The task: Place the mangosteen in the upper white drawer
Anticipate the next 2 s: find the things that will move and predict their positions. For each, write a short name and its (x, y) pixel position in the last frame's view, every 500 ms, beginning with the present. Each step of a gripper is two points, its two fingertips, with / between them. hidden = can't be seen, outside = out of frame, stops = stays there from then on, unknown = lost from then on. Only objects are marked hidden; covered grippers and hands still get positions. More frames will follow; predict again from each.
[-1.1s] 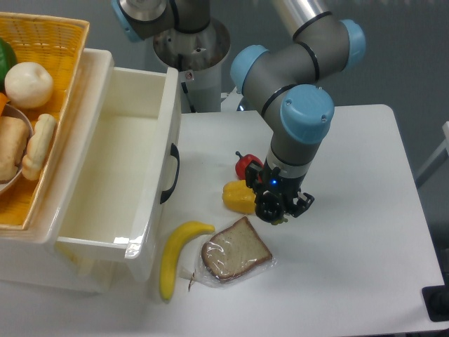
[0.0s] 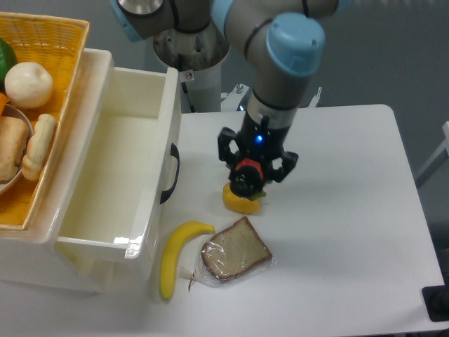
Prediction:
dark mangosteen: (247, 183) (204, 156) (170, 150) (142, 158) (118, 166)
black robot gripper: (232, 176)/(263, 185) (188, 149)/(221, 158) (155, 133)/(192, 146) (130, 127)/(172, 146) (108, 121)/(154, 145)

